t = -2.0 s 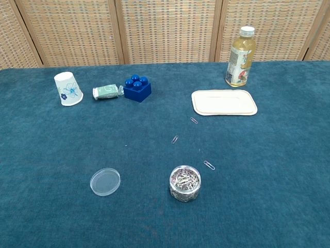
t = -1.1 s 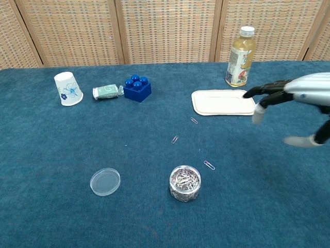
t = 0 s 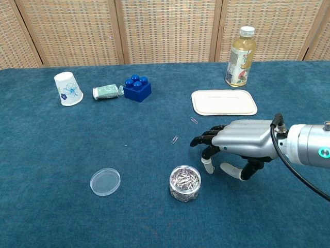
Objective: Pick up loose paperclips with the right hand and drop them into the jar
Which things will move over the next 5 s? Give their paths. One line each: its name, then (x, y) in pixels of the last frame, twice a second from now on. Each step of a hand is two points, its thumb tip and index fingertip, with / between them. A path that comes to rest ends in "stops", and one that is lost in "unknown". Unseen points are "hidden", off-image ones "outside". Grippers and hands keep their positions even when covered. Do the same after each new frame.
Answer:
pink paperclip: (209, 165) (209, 162) (209, 159) (209, 159) (209, 159) (209, 159) (209, 159) (209, 160) (206, 156) (202, 152) (194, 157)
right robot hand: (222, 166)/(211, 173) (223, 156)/(214, 164) (223, 142)/(211, 144) (212, 159)/(195, 146) (209, 163)/(197, 154) (211, 164)/(200, 156) (210, 165)/(203, 157) (209, 165)/(205, 158) (205, 160)/(204, 156) (200, 156)/(201, 152) (193, 161)/(193, 157)

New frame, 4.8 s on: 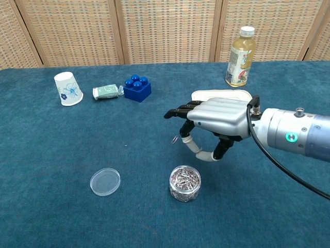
pink paperclip: (199, 151) (188, 165) (186, 169) (184, 177) stops
right robot hand: (197, 156)/(197, 152) (187, 169)/(187, 165) (185, 174)/(184, 169) (192, 184)/(175, 168) (194, 159)/(177, 142) (188, 140)/(174, 126) (176, 136)/(168, 127) (175, 140)/(168, 134) (177, 142)/(170, 137) (177, 143)/(173, 138) (178, 143)/(174, 139)

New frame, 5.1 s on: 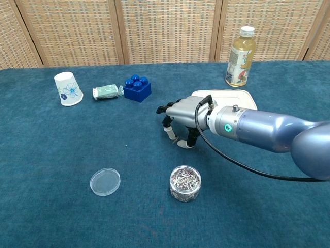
pink paperclip: (175, 140) (176, 141) (176, 141) (176, 141) (179, 140) (179, 136) (180, 135) (190, 155) (181, 168) (180, 177) (181, 179)
right robot hand: (178, 143)/(174, 139) (178, 143)/(174, 139) (177, 144)/(174, 139) (177, 144)/(173, 139) (177, 143)/(178, 139) (175, 139)/(180, 135) (175, 137)/(182, 134) (183, 158)/(191, 154) (175, 172)/(181, 167) (175, 180)/(180, 176) (179, 182)/(177, 177)

